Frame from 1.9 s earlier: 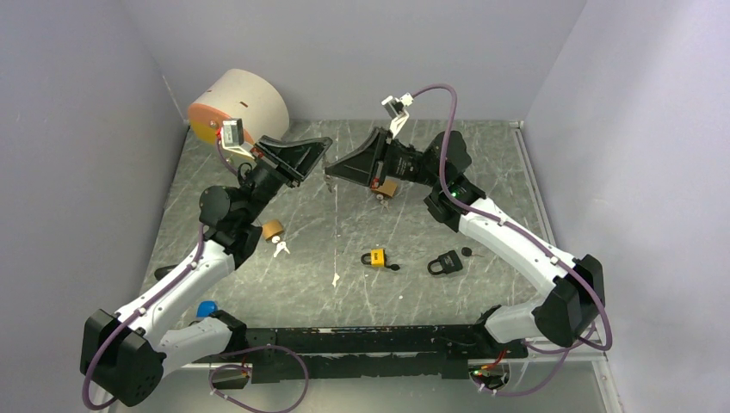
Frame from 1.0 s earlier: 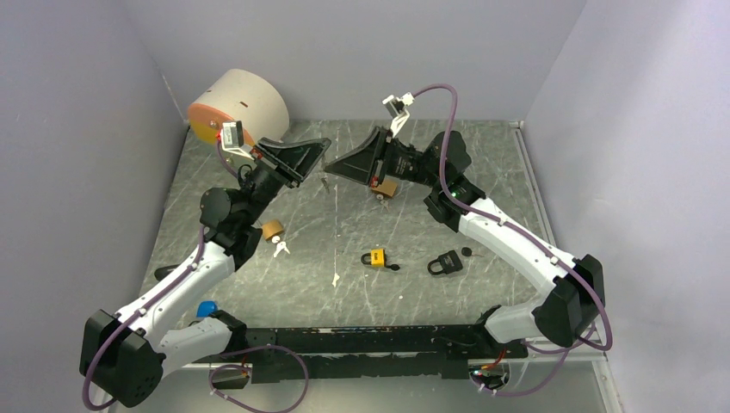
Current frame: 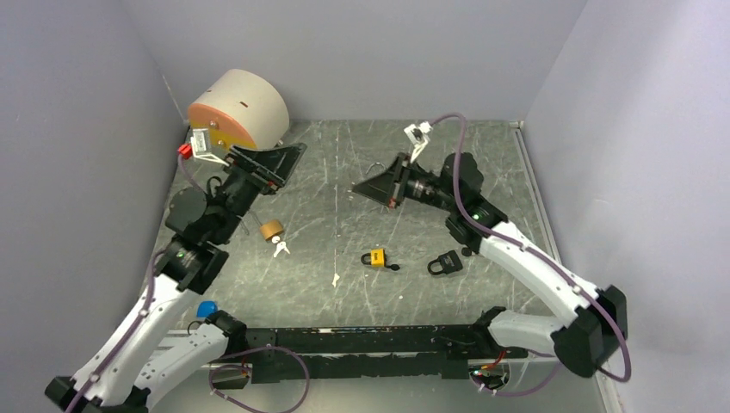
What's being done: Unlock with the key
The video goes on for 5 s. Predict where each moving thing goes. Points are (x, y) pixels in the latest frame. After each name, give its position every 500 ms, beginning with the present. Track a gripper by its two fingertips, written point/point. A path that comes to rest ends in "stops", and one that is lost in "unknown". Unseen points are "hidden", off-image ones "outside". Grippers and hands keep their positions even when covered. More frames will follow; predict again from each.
small silver keys on a ring: (351, 193) (405, 222) (431, 236) (437, 239) (441, 240) (441, 241) (439, 243) stops
robot's left gripper: (294, 150)/(304, 142) (338, 246)/(357, 228) (364, 276)/(380, 250) (372, 272)/(385, 245) (372, 262)/(383, 248) (371, 257)/(388, 253) (365, 255)/(391, 253) (366, 260)/(386, 254) (370, 260)/(384, 255) (364, 256)/(386, 251) (371, 245)/(385, 243)
robot's right gripper: (354, 187)/(354, 187) (424, 216)/(424, 216) (437, 228)/(437, 228) (442, 233)/(442, 233) (446, 234)/(446, 234) (446, 235)/(446, 235) (445, 237)/(445, 237) (444, 238)/(444, 238) (441, 240)/(441, 240) stops

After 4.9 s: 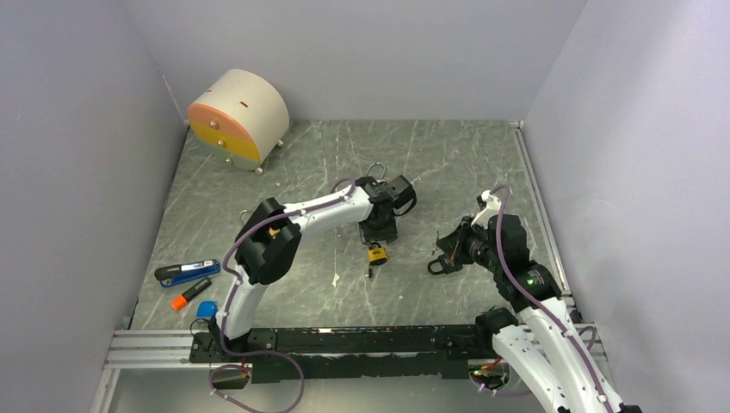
yellow padlock: (376, 256) (376, 256) hidden hidden (399, 248) (402, 252) (400, 255) (398, 254) stops
small silver keys on a ring: (435, 245) (435, 245) (429, 249) (423, 252) (420, 248) (419, 252) (413, 255) stops
robot's left gripper: (371, 245)/(386, 242) (363, 258)/(384, 254) (367, 258)/(382, 256) (375, 239)/(390, 239) (396, 243)/(408, 244) (404, 257)/(414, 253) (400, 259)/(410, 254) (399, 258)/(412, 251) (391, 253)/(414, 248) (381, 254)/(407, 252) (389, 244)/(408, 246)
robot's right gripper: (439, 242)/(439, 242) (439, 242)/(439, 242) (437, 243)/(437, 243) (428, 246)/(428, 246) (424, 243)/(424, 243) (425, 246)/(425, 246) (416, 255)/(416, 255) (407, 258)/(407, 258) (406, 257)/(406, 257) (406, 256)/(406, 256) (417, 252)/(417, 252)

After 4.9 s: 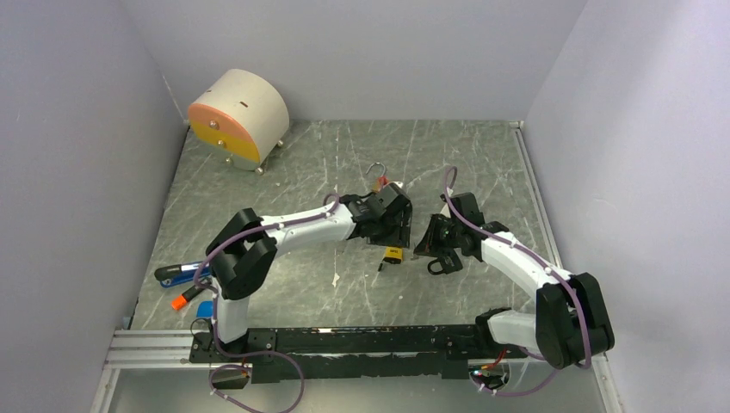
yellow padlock: (392, 254) (392, 254) (394, 254) (384, 247) (386, 247) (390, 247) (384, 248) (379, 249) (379, 249) (378, 249) hidden
small silver keys on a ring: (413, 256) (414, 257) (415, 257) (417, 257) (413, 261) (409, 266) (406, 266) (405, 265) (411, 265) (420, 267) (427, 270)
robot's left gripper: (386, 244)/(407, 245) (372, 261)/(392, 265) (378, 266)/(385, 268) (382, 264)/(382, 264) (402, 250)/(402, 250) (397, 247)/(397, 246) (383, 256)/(383, 244) (375, 260)/(384, 243) (356, 224)/(379, 220) (362, 248)/(382, 260) (370, 246)/(381, 255)
robot's right gripper: (416, 251)/(416, 251) (418, 253)/(418, 253) (418, 253)/(418, 253) (420, 253)/(420, 253) (410, 263)/(410, 263) (411, 263)/(411, 263) (407, 262)/(407, 262) (408, 262)/(408, 262) (411, 258)/(411, 258) (427, 261)/(427, 261) (432, 264)/(432, 264)

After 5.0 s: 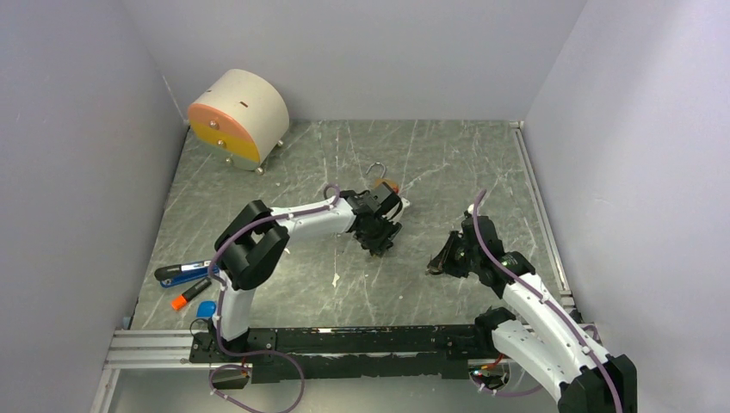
yellow padlock: hidden hidden (341, 242) (345, 243) (347, 242) (348, 242) (348, 242) (352, 232) (358, 220) stops
small silver keys on a ring: (427, 270) (427, 272) (427, 273) (427, 274) (424, 273) (415, 262) (403, 260) (390, 258) (377, 253) (375, 252) (372, 245)
robot's left gripper: (370, 246)/(381, 255) (349, 233)/(356, 237) (329, 242)/(347, 248) (332, 241)/(362, 246) (336, 240)/(361, 240) (337, 244)/(356, 244) (338, 245)/(354, 244) (344, 239)/(360, 236) (354, 226)/(368, 217) stops
robot's right gripper: (432, 264)/(432, 264) (433, 266)/(433, 266) (431, 268)/(431, 268) (431, 268)/(431, 268) (429, 267)/(429, 267) (421, 260)/(421, 260) (404, 256)/(404, 256) (398, 255)/(398, 255) (379, 250)/(379, 250) (376, 249)/(376, 249) (372, 241)/(372, 241)

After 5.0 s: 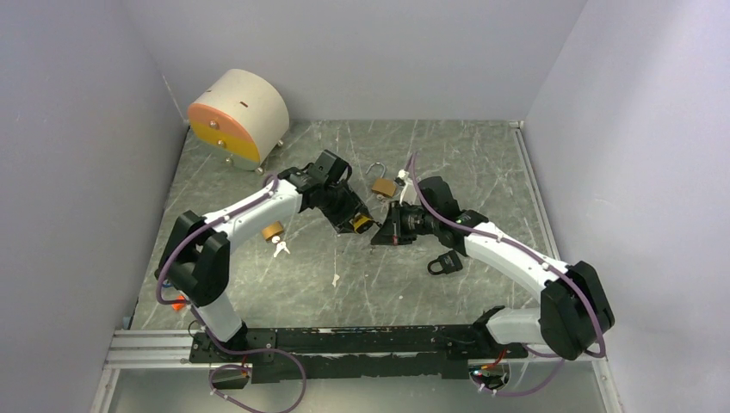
yellow padlock: (362, 221) (362, 224) (360, 223) (358, 222) (346, 225) (350, 243) (365, 257) stops
small silver keys on a ring: (372, 245) (372, 246) (372, 251) (372, 254) (377, 257) (389, 257) (411, 262) (418, 267) stops
robot's left gripper: (359, 229)/(371, 218) (360, 231)/(372, 220) (358, 231)/(371, 220) (356, 229)/(369, 219) (351, 229)/(364, 219) (329, 240)/(345, 237) (361, 254)/(373, 262) (360, 245)/(376, 265) (374, 241)/(385, 245) (374, 253)/(383, 256) (370, 249)/(383, 251)
robot's right gripper: (373, 242)/(373, 242) (372, 242)/(372, 242) (373, 247)/(373, 247) (373, 249)/(373, 249) (377, 250)/(377, 250) (388, 254)/(388, 254) (418, 263)/(418, 263) (422, 264)/(422, 264) stops

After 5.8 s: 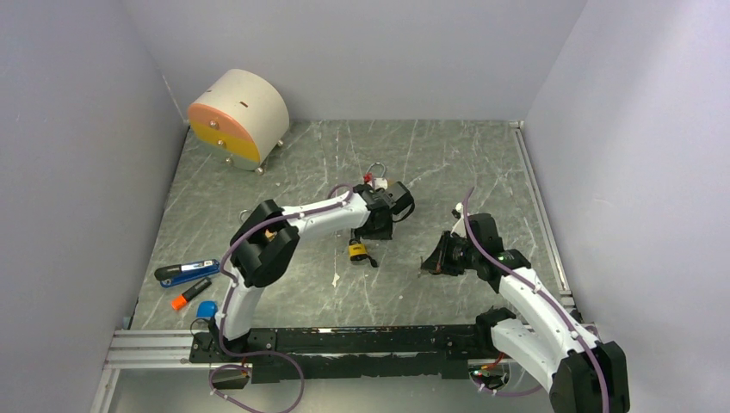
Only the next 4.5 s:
yellow padlock: (358, 251) (358, 251) (358, 251) (360, 252) (399, 243) (413, 241) (414, 242) (413, 243) (415, 241) (409, 257)
small silver keys on a ring: (420, 269) (420, 270) (420, 270) (420, 270) (422, 266) (431, 265) (436, 265) stops
robot's left gripper: (359, 237)/(378, 237) (355, 238)/(367, 236) (354, 243)/(364, 242) (364, 243)/(364, 243) (404, 233)/(404, 233) (403, 236)/(416, 240) (392, 241)/(405, 252) (405, 254)/(405, 254) (419, 243)/(419, 243) (408, 255)/(409, 253)
robot's right gripper: (424, 266)/(424, 266) (423, 267)/(423, 267) (424, 267)/(424, 267) (424, 267)/(424, 267) (425, 262)/(425, 262) (437, 259)/(437, 259) stops

